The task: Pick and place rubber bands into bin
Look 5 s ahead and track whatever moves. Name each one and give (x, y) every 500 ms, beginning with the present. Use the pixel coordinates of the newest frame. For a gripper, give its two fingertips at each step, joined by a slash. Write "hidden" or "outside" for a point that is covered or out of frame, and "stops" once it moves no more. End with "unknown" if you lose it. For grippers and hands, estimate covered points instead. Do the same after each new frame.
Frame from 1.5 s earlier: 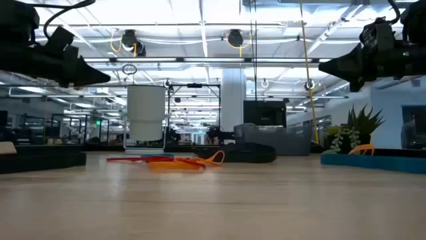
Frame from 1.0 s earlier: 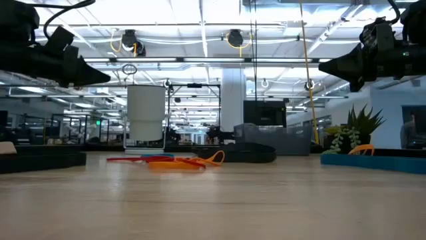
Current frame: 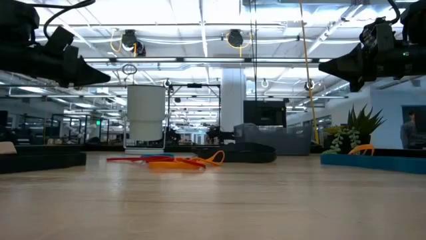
robot's right gripper: (319, 71)/(319, 71) (319, 71)/(319, 71) (319, 71)/(319, 71) (319, 71)/(319, 71) (319, 71)/(319, 71) (319, 71)/(319, 71) (321, 49)/(319, 56) (322, 45)/(318, 58) (322, 43)/(319, 54) (318, 41)/(316, 51) (317, 32)/(313, 42)

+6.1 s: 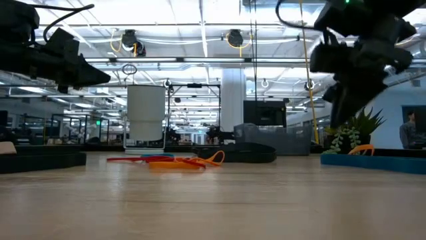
small orange rubber band: (361, 152) (361, 152) (361, 152) (362, 152) (364, 153) (365, 154) (349, 147) (288, 73) (260, 47) (269, 111) hidden
robot's right gripper: (340, 126)/(335, 129) (350, 139)/(346, 140) (352, 148)/(347, 148) (355, 154)/(350, 154) (353, 155)/(347, 154) (348, 163)/(345, 162) (337, 153)/(337, 153) (280, 74)/(280, 74) (260, 49)/(260, 49) (273, 110)/(273, 110) (277, 139)/(277, 139)

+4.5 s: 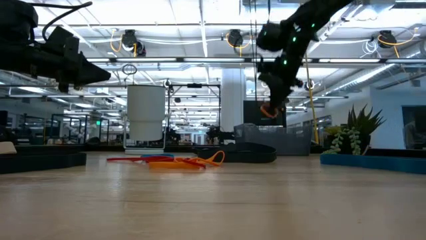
large blue rubber band: (378, 163) (378, 163) (378, 163) (378, 163) (378, 163) (378, 163) (378, 163) (378, 163) (377, 157) (349, 112) (288, 24)
robot's right gripper: (273, 110)/(273, 110) (277, 139)/(277, 139) (273, 137)/(274, 136) (272, 130)/(276, 128) (262, 65)/(264, 70) (311, 88)/(302, 91) (334, 150)/(324, 148) (338, 165)/(330, 163) (334, 158)/(334, 158) (290, 83)/(290, 83) (259, 4)/(259, 4)

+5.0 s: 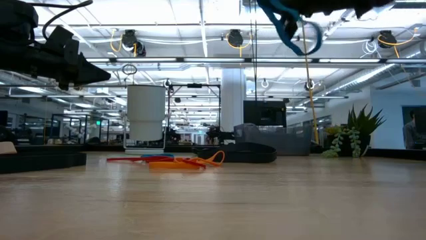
large blue rubber band: (288, 24) (262, 43) (262, 103) (269, 127) (275, 139) hidden hidden hidden hidden hidden hidden
robot's right gripper: (259, 4)/(259, 4) (254, 31)/(254, 31) (259, 89)/(259, 89) (265, 119)/(265, 119) (282, 140)/(282, 140) (278, 140)/(279, 139) (273, 127)/(277, 126) (269, 90)/(274, 91) (264, 72)/(266, 74) (264, 106)/(263, 108) (257, 146)/(256, 146)

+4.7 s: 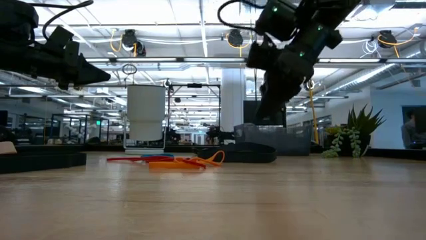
black rubber band: (236, 151) (243, 153) (244, 154) (244, 154) (247, 120) (247, 55) (252, 62) (257, 95) (263, 125) (269, 137) (270, 138)
robot's right gripper: (257, 121)/(256, 122) (260, 156)/(258, 155) (256, 155)/(255, 155) (256, 155)/(255, 155) (245, 111)/(245, 111) (249, 40)/(249, 40) (256, 38)/(256, 38) (260, 86)/(260, 86) (264, 117)/(264, 117) (269, 128)/(269, 128) (268, 127)/(269, 127)

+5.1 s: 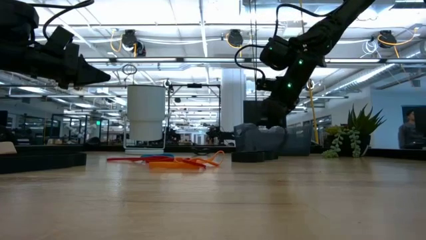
black rubber band: (254, 157) (254, 157) (254, 157) (254, 157) (254, 157) (254, 157) (255, 157) (256, 154) (251, 119) (266, 53) (268, 63)
robot's right gripper: (268, 128)/(269, 127) (266, 123)/(269, 121) (257, 79)/(260, 78) (259, 90)/(261, 91) (270, 130)/(271, 129) (274, 151)/(277, 150) (276, 156)/(278, 155) (276, 155)/(276, 155) (252, 94)/(252, 94) (262, 36)/(262, 36) (264, 52)/(264, 52)

